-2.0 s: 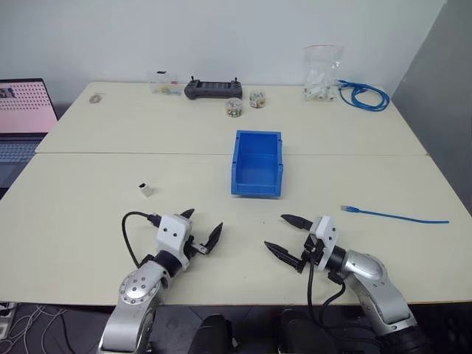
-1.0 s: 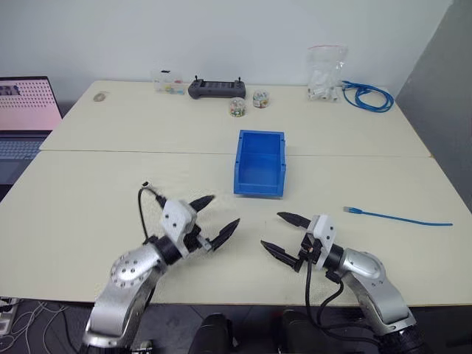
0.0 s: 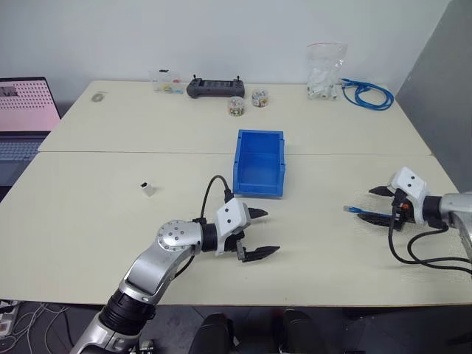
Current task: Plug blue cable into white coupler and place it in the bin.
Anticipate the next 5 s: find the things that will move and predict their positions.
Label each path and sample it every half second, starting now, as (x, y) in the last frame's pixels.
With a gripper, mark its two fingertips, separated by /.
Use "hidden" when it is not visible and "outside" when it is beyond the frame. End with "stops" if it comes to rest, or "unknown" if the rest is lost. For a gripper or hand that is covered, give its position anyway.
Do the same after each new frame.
short blue ethernet cable: (397, 217) (397, 217) (355, 219) (269, 236) (270, 235) (266, 234) (267, 236) (288, 214) (315, 170) (319, 167) (322, 170)
left gripper: (268, 213)/(280, 247) (269, 213)/(280, 246) (234, 221)/(244, 254) (190, 237)/(198, 271) (204, 227)/(212, 260) (221, 224)/(226, 254) (225, 235)/(227, 248) (243, 227)/(246, 232) (257, 205)/(259, 210) (259, 208)/(260, 212) (257, 211)/(259, 216)
right gripper: (368, 191)/(357, 215) (356, 203)/(353, 212) (314, 215)/(313, 221) (231, 235)/(230, 242) (232, 215)/(233, 241) (270, 225)/(265, 252) (275, 223)/(269, 252) (278, 221)/(271, 250) (271, 210)/(263, 231) (267, 197)/(261, 212) (266, 203)/(263, 210)

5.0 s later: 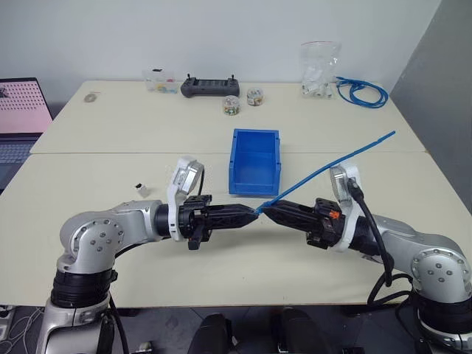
short blue ethernet cable: (322, 170) (317, 173) (328, 167) (322, 170) (323, 170) (324, 170) (324, 170) (332, 182) (333, 192) (319, 195) (310, 198)
small white coupler: (146, 190) (146, 190) (146, 190) (146, 190) hidden hidden hidden hidden (249, 239) (251, 243) (251, 245)
left gripper: (257, 211)/(259, 216) (254, 212)/(257, 225) (217, 206)/(232, 223) (133, 193)/(164, 192) (136, 190)/(168, 187) (140, 188)/(163, 185) (144, 187)/(154, 185) (204, 212)/(215, 218) (245, 235)/(255, 248) (247, 237)/(255, 251) (249, 239)/(256, 254)
right gripper: (266, 203)/(263, 210) (262, 209)/(258, 216) (274, 201)/(270, 207) (271, 205)/(268, 212) (272, 204)/(268, 211) (273, 204)/(270, 211) (274, 204)/(270, 210) (279, 217)/(275, 224) (280, 227)/(276, 234) (271, 230)/(268, 238) (265, 232)/(262, 240)

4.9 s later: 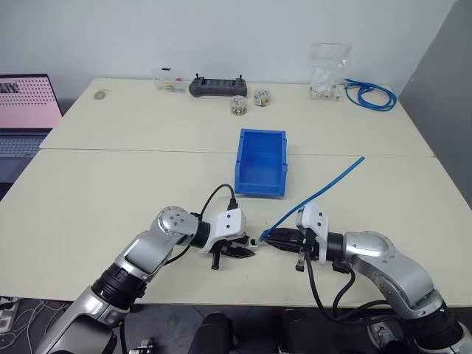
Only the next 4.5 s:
short blue ethernet cable: (311, 198) (307, 198) (302, 197) (294, 195) (291, 197) (291, 197) (301, 162) (303, 91) (271, 101) (239, 112)
small white coupler: (251, 245) (251, 245) (251, 245) (251, 246) (251, 246) (249, 245) (251, 213) (255, 145) (254, 153) (252, 161)
left gripper: (249, 239)/(256, 254) (249, 239)/(256, 254) (249, 239)/(255, 254) (248, 240)/(255, 254) (248, 240)/(254, 255) (241, 236)/(248, 253) (217, 199)/(230, 227) (208, 153)/(229, 181) (191, 159)/(215, 180) (174, 164)/(201, 180)
right gripper: (265, 232)/(263, 240) (262, 232)/(259, 240) (259, 232)/(257, 240) (258, 233)/(256, 241) (257, 235)/(255, 242) (256, 233)/(254, 240) (259, 199)/(258, 206) (269, 134)/(266, 141) (292, 152)/(281, 164) (315, 169)/(297, 186)

